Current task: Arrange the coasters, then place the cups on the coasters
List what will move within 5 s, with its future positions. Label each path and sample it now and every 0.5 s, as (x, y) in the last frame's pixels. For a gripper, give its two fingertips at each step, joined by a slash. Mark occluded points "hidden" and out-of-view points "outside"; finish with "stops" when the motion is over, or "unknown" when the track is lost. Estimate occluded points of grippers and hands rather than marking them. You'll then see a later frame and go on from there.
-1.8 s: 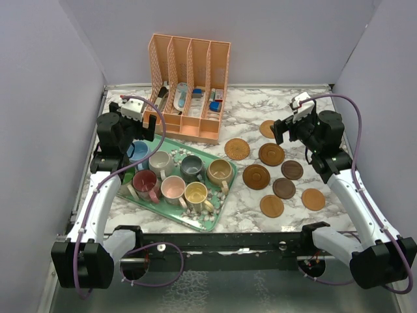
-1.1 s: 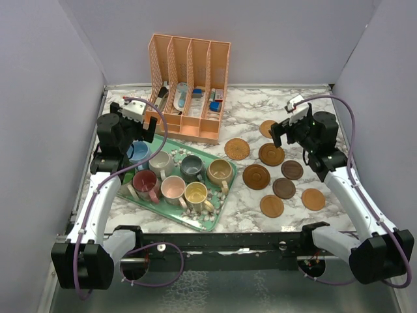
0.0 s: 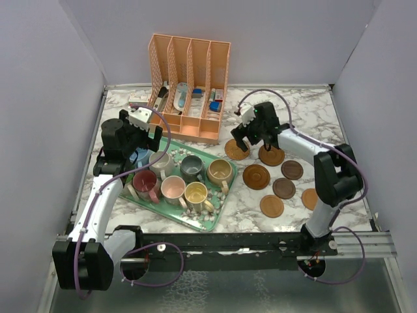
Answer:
woven tan coaster: (237, 149) (240, 140) (245, 133) (251, 129) stops
large brown ringed wooden coaster: (272, 155) (272, 155) (272, 155) (272, 155) (272, 155) (272, 155) (278, 152) (288, 143) (299, 131) stops
robot's right gripper: (238, 144)/(252, 131) (237, 143)/(250, 129) (246, 130)/(261, 118) (250, 128)/(264, 117) (253, 129)/(269, 117) (269, 151)/(285, 141) (278, 151)/(293, 143) (300, 136)/(315, 131) (302, 128)/(317, 122) (297, 128)/(313, 123) (294, 148)/(308, 140)

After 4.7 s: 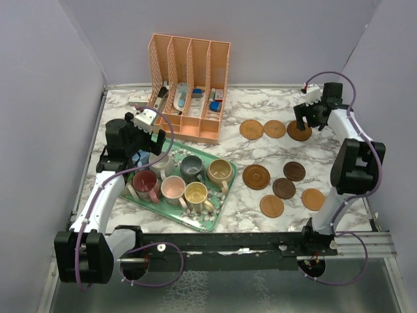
large brown ringed wooden coaster: (256, 177) (256, 177) (256, 177) (256, 177) (264, 171) (276, 164) (284, 160) (285, 160) (271, 156) (259, 154) (254, 145)
small dark walnut coaster: (295, 171) (295, 171) (295, 171) (295, 171) (295, 171) (300, 173) (305, 174) stops
robot's right gripper: (297, 127)/(313, 121) (289, 156)/(302, 147) (262, 171)/(270, 159) (257, 173)/(265, 161) (262, 172)/(271, 160) (282, 159)/(292, 151) (288, 157)/(299, 151) (284, 156)/(293, 151) (272, 152)/(279, 148) (258, 150)/(264, 146) (256, 141)/(262, 137)

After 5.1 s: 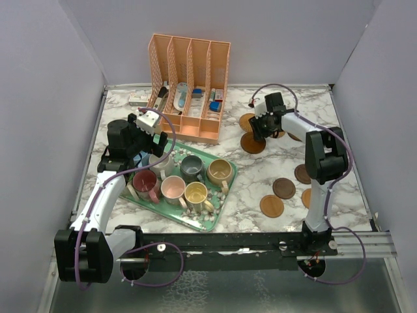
woven tan coaster: (274, 129) (276, 129) (276, 129) (276, 129) (275, 128) (275, 124) (274, 120) (273, 117) stops
robot's right gripper: (255, 139)/(262, 135) (257, 132)/(264, 128) (257, 133)/(265, 128) (268, 123)/(277, 118) (274, 129)/(281, 126) (272, 125)/(279, 121) (272, 117)/(278, 114) (271, 114)/(278, 111) (271, 114)/(278, 111) (283, 108)/(291, 104) (296, 130)/(304, 128)

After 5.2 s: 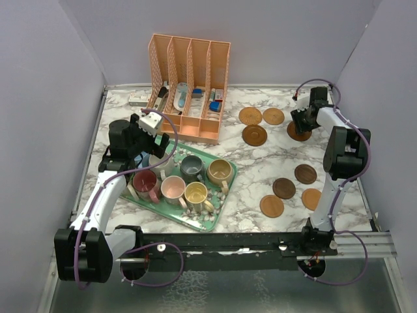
large brown ringed wooden coaster: (299, 130) (299, 130) (292, 134) (283, 136) (280, 135) stops
robot's right gripper: (296, 132)/(304, 130) (293, 134)/(300, 131) (283, 135)/(290, 132) (274, 138)/(280, 134) (270, 136)/(276, 133) (270, 136)/(276, 133) (268, 132)/(277, 128) (278, 141)/(289, 135) (284, 175)/(294, 167) (282, 188)/(288, 181) (279, 187)/(284, 179)

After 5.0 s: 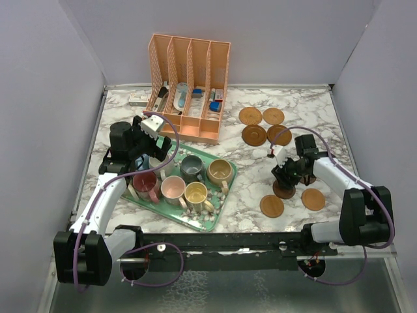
small dark walnut coaster: (284, 188) (278, 184) (263, 168) (258, 161) stops
robot's right gripper: (279, 187)/(284, 179) (270, 183)/(274, 176) (254, 166)/(258, 160) (251, 159)/(255, 153) (250, 156)/(255, 150) (251, 157)/(256, 151) (265, 151)/(271, 144) (298, 163)/(306, 159) (300, 173)/(308, 168) (296, 172)/(304, 168) (283, 165)/(289, 162)

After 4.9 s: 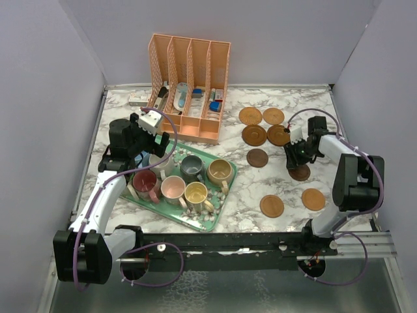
small dark walnut coaster: (299, 171) (294, 166) (294, 166) (293, 166) (293, 165) (292, 164) (287, 160) (285, 159) stops
robot's right gripper: (286, 167)/(293, 164) (281, 162)/(287, 159) (289, 160)/(296, 156) (287, 166)/(296, 161) (284, 164)/(295, 158) (277, 162)/(287, 156) (272, 160)/(282, 153) (271, 159)/(280, 152) (271, 157)/(280, 151) (272, 158)/(281, 150) (276, 175)/(284, 165)

